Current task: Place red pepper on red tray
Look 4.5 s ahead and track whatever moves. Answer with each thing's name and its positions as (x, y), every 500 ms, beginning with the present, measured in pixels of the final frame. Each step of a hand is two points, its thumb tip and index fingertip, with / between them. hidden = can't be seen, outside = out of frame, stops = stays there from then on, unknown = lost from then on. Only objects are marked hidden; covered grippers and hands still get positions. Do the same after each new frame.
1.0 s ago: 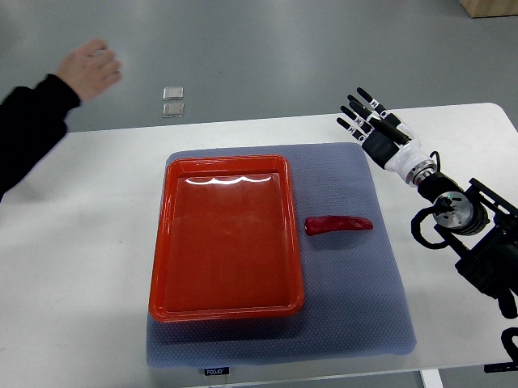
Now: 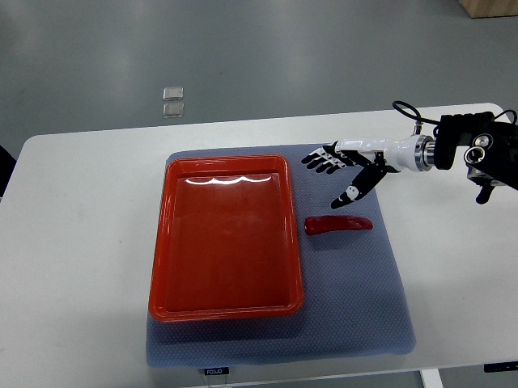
red pepper: (338, 225) (338, 225) (338, 225) (340, 196) (336, 159) (251, 179) (219, 208) (218, 221) (220, 225) (222, 229)
right robot hand: (333, 206)/(303, 162) (341, 222)/(313, 187) (338, 231)/(317, 208) (341, 206)/(322, 188) (338, 169)/(320, 153) (256, 189)/(236, 172) (224, 216)/(204, 201) (263, 193)/(247, 175) (326, 144)/(315, 121) (383, 99)/(376, 71)

